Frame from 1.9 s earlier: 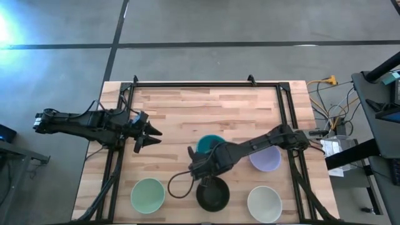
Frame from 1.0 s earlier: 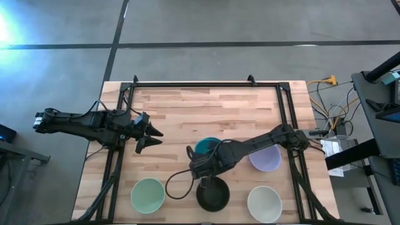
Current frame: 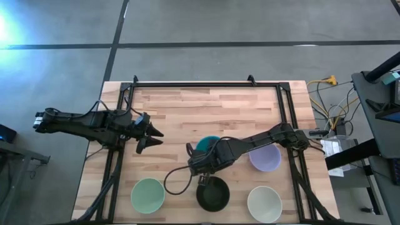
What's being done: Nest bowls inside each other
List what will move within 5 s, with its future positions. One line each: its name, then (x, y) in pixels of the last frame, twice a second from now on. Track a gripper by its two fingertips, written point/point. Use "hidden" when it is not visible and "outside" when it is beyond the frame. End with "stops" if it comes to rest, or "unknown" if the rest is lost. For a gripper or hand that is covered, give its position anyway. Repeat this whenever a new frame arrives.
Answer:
lavender bowl: (265, 156) (265, 156) (265, 156) (265, 156) (265, 156) (265, 156) (265, 156) (260, 150) (249, 135) (231, 133) (218, 135)
robot's left gripper: (164, 136)/(163, 142) (164, 136)/(164, 143) (164, 137)/(163, 143) (164, 139)/(164, 145) (168, 141)/(168, 147) (172, 142)/(172, 148) (173, 142)/(173, 148) (174, 141)/(173, 147) (174, 141)/(173, 147) (174, 140)/(173, 147) (168, 137)/(166, 144)
robot's right gripper: (205, 165)/(205, 165) (204, 165)/(204, 165) (212, 154)/(212, 154) (249, 144)/(249, 144) (252, 161)/(253, 161) (256, 165)/(259, 163) (255, 169)/(258, 166) (257, 171)/(257, 171) (244, 150)/(244, 150) (220, 137)/(220, 137) (210, 157)/(210, 157)

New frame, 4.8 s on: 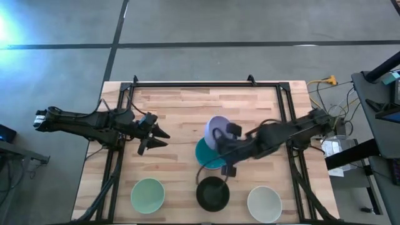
lavender bowl: (219, 133) (216, 138) (214, 144) (211, 148) (212, 150) stops
robot's right gripper: (216, 150)/(216, 150) (207, 160)/(207, 160) (212, 165)/(212, 165) (215, 166)/(215, 166) (215, 166)/(215, 166) (217, 169)/(216, 167) (210, 169)/(210, 164) (203, 163)/(203, 162) (208, 162)/(208, 160) (210, 164)/(210, 163) (216, 161)/(216, 160)

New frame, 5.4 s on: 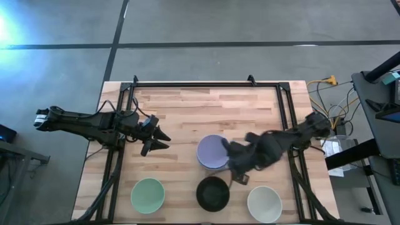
white bowl: (264, 204) (264, 204) (264, 204) (264, 204) (264, 204) (264, 204) (264, 205) (250, 199) (231, 176) (214, 152) (213, 151)
robot's left gripper: (171, 140)/(170, 147) (171, 141)/(170, 147) (171, 142)/(169, 148) (171, 140)/(171, 146) (176, 136)/(177, 141) (179, 137)/(180, 143) (178, 137)/(178, 143) (177, 139)/(178, 145) (177, 141)/(177, 146) (175, 144)/(174, 150) (174, 145)/(173, 150)
robot's right gripper: (238, 162)/(238, 160) (241, 180)/(241, 179) (242, 152)/(241, 151) (265, 166)/(264, 165) (265, 180)/(264, 178) (259, 193)/(255, 187) (251, 196)/(250, 193) (247, 189)/(247, 189) (215, 135)/(215, 135) (221, 139)/(221, 139) (221, 138)/(222, 138)

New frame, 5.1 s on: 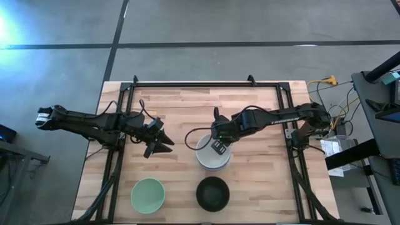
mint green bowl: (148, 196) (148, 196) (148, 196) (148, 196) (148, 196) (150, 198) (168, 182) (203, 149) (215, 146) stops
robot's left gripper: (174, 145)/(173, 151) (174, 145)/(172, 150) (152, 167)/(150, 172) (142, 175)/(141, 182) (147, 179)/(147, 186) (148, 186)/(148, 186) (167, 178)/(167, 178) (202, 136)/(202, 136) (215, 132)/(215, 132) (211, 133)/(211, 133) (208, 133)/(210, 135)
robot's right gripper: (221, 139)/(222, 138) (221, 137)/(224, 133) (221, 153)/(222, 151) (222, 152)/(224, 150) (223, 154)/(224, 153) (226, 163)/(227, 161) (241, 167)/(243, 165) (248, 153)/(250, 152) (253, 145)/(255, 144) (261, 136)/(263, 134) (257, 139)/(258, 137)

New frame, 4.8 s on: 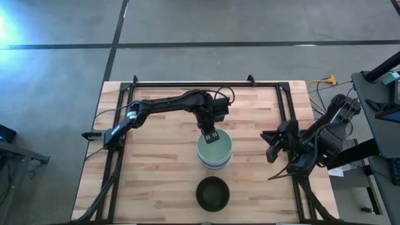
robot's left gripper: (209, 134)/(209, 134) (207, 128)/(210, 135) (202, 118)/(206, 126) (200, 128)/(204, 137) (200, 138)/(202, 146) (199, 135)/(201, 142) (198, 135)/(200, 143) (188, 157)/(188, 165) (181, 177)/(181, 186) (182, 181)/(182, 189) (181, 183)/(180, 191)
robot's right gripper: (261, 134)/(262, 132) (248, 148)/(250, 146) (229, 139)/(231, 137) (225, 141)/(226, 139) (225, 144)/(226, 142) (226, 145)/(226, 143) (226, 145)/(227, 143) (233, 167)/(233, 164) (243, 184)/(244, 182) (229, 195)/(233, 192) (222, 193)/(228, 191)

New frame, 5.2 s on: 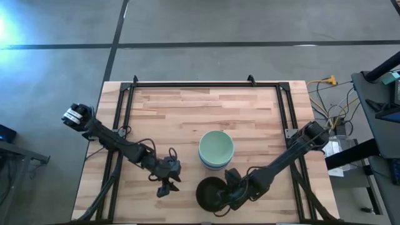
black bowl: (212, 194) (221, 156) (223, 136) (214, 140) (215, 148) stops
robot's left gripper: (181, 183)/(180, 191) (181, 179)/(180, 187) (181, 171)/(181, 178) (183, 164)/(183, 172) (184, 164)/(185, 171) (184, 164)/(185, 171) (185, 164)/(185, 171) (195, 149)/(196, 156) (169, 103)/(166, 111) (130, 91)/(129, 97) (130, 92)/(130, 98)
robot's right gripper: (225, 194)/(227, 192) (229, 166)/(229, 166) (228, 122)/(229, 122) (221, 126)/(221, 126) (220, 134)/(220, 134) (221, 134)/(223, 131) (222, 124)/(223, 119) (228, 135)/(226, 132) (281, 96)/(280, 93) (311, 73)/(312, 72) (312, 81)/(311, 80)

